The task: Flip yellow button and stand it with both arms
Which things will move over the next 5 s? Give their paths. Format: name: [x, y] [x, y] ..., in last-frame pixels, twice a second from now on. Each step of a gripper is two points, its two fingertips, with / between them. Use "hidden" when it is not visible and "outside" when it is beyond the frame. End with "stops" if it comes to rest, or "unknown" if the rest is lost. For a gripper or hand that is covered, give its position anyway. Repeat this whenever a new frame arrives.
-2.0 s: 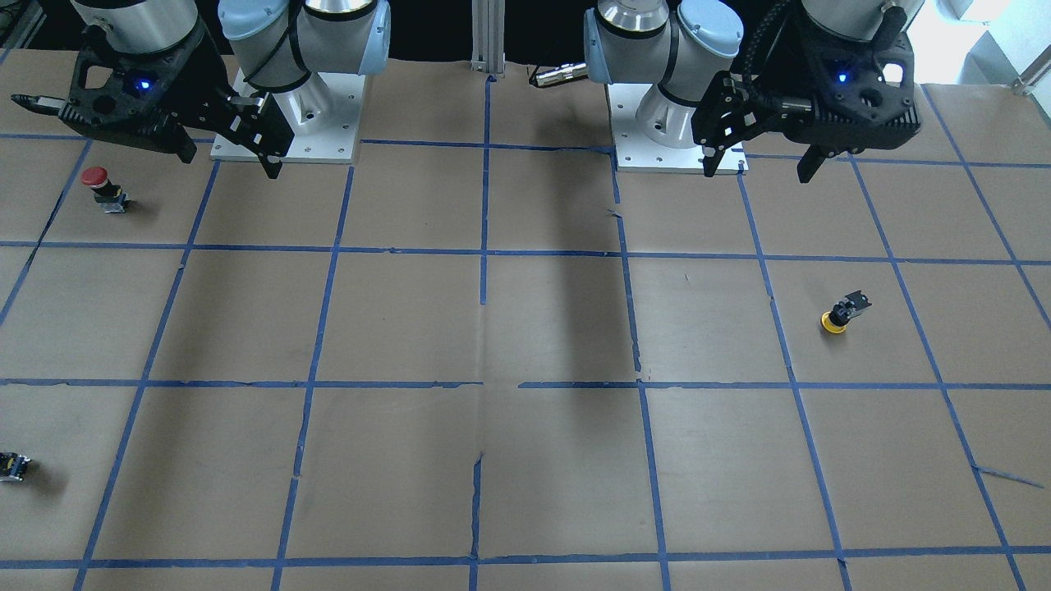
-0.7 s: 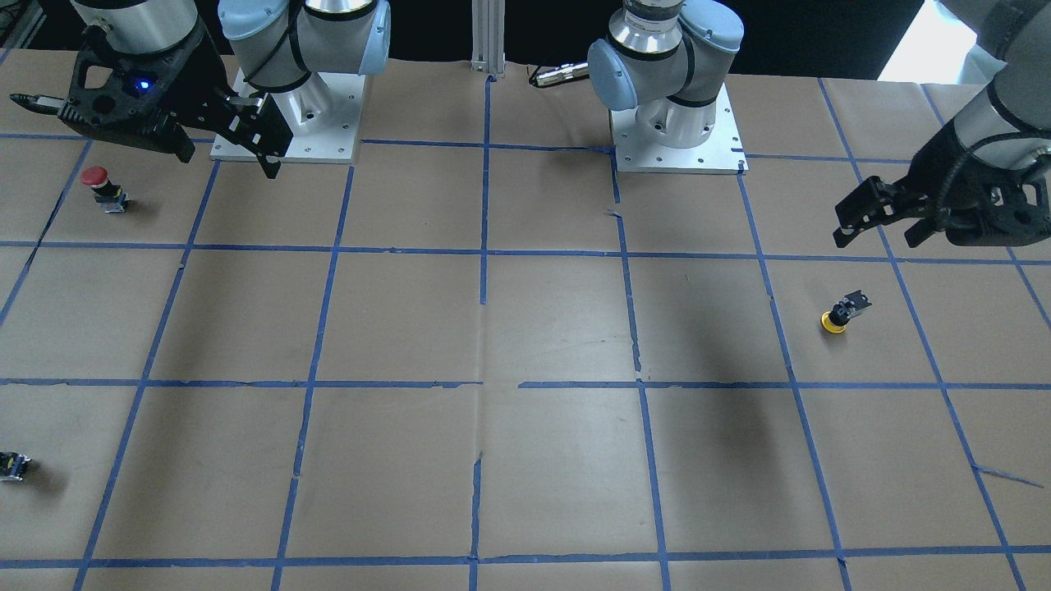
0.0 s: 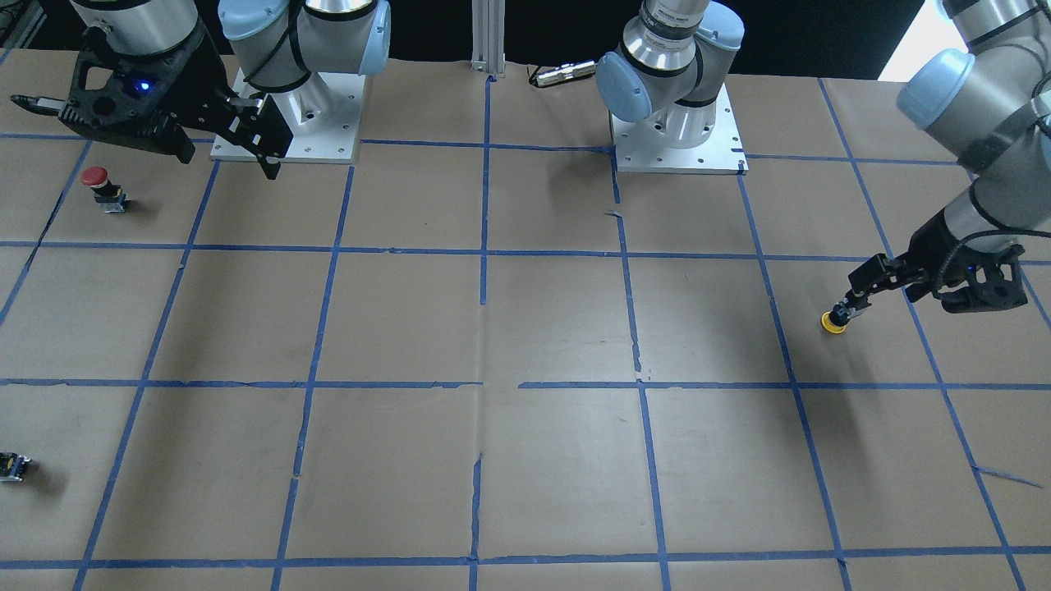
yellow push button: [844, 312] [844, 312] [844, 312] [845, 312] [846, 313] [847, 314] [745, 279] [638, 243] [519, 188] [478, 149] [437, 110]
robot's left gripper: [902, 299]/[848, 303] [883, 303]/[833, 308] [886, 310]/[840, 316] [877, 310]/[836, 317] [869, 311]/[838, 317] [864, 314]/[843, 317] [818, 285]/[797, 283] [658, 255]/[641, 242] [523, 196]/[514, 169] [459, 147]/[455, 110] [440, 126]/[437, 87]
robot's right gripper: [271, 173]/[193, 158] [271, 173]/[193, 158] [271, 174]/[193, 159] [272, 174]/[194, 160] [272, 174]/[195, 159] [270, 175]/[193, 159] [269, 177]/[192, 160] [258, 200]/[190, 179] [302, 210]/[265, 179] [343, 192]/[332, 153] [366, 135]/[364, 100]

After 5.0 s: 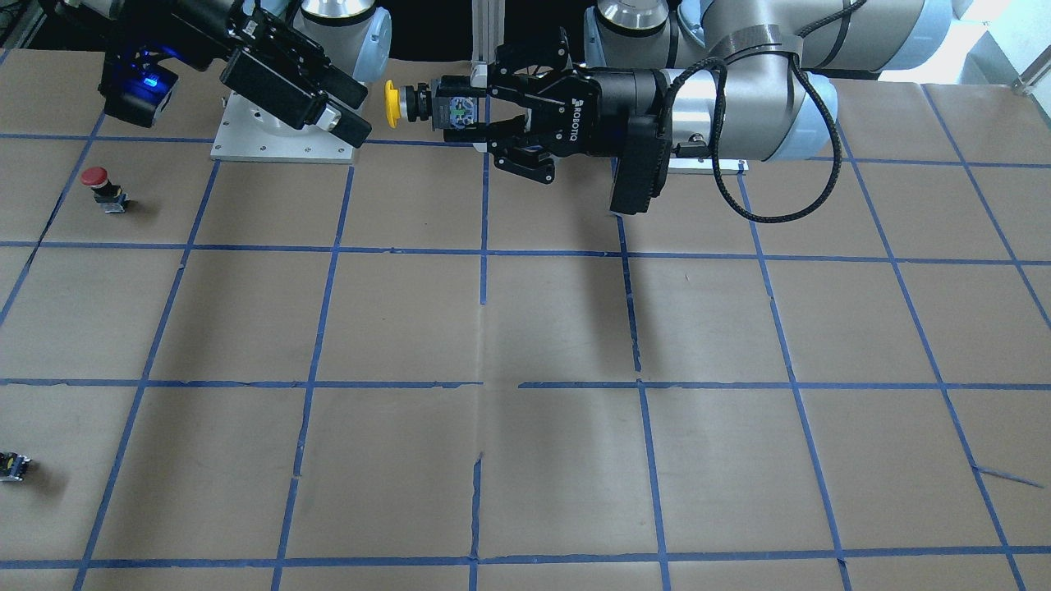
yellow push button: [434, 107] [434, 107] [433, 107] [431, 110] [422, 116] [333, 164] [244, 213] [179, 254] [130, 277] [81, 295] [58, 306]
robot's left gripper: [440, 126]/[437, 86] [440, 125]/[437, 85] [440, 127]/[437, 87] [440, 133]/[438, 94] [453, 138]/[447, 59] [494, 184]/[471, 115] [571, 249]/[523, 207] [652, 268]/[589, 248] [725, 246]/[653, 242] [783, 220]/[705, 226] [784, 212]/[706, 218]
robot's right gripper: [368, 133]/[366, 98] [393, 119]/[388, 82] [401, 117]/[396, 87] [406, 114]/[403, 98] [399, 120]/[396, 104] [332, 163]/[324, 149] [232, 206]/[210, 200] [168, 261]/[137, 264] [120, 276]/[87, 287] [79, 292]/[50, 310] [48, 289]/[21, 307]

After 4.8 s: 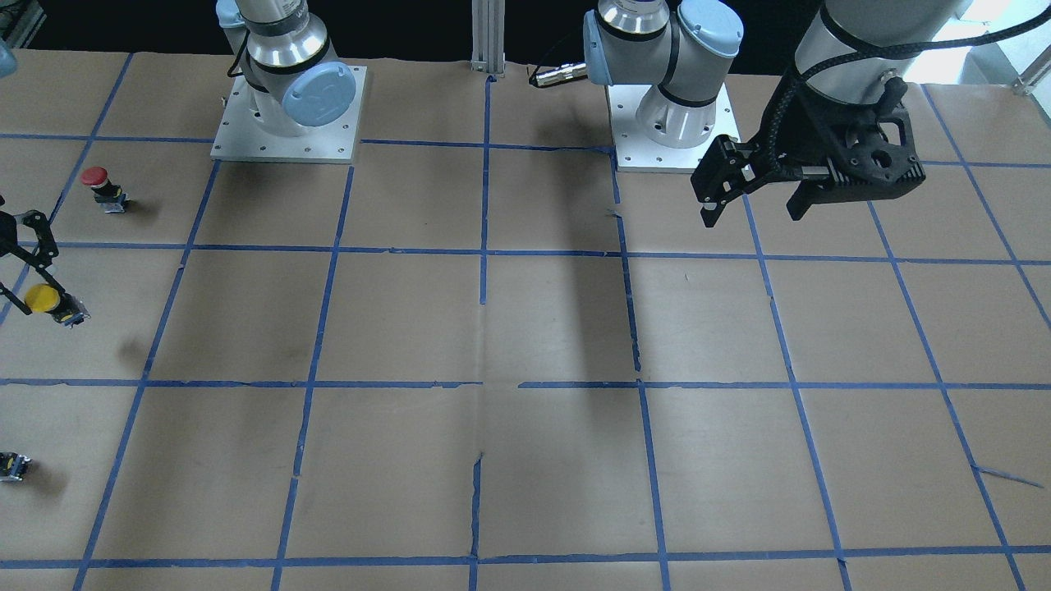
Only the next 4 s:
robot's right gripper: [60, 293]/[32, 311] [55, 292]/[29, 310] [64, 299]/[39, 317] [71, 287]/[23, 319] [51, 261]/outside [61, 249]/outside [132, 235]/[65, 220] [259, 194]/[187, 174] [278, 166]/[202, 148]

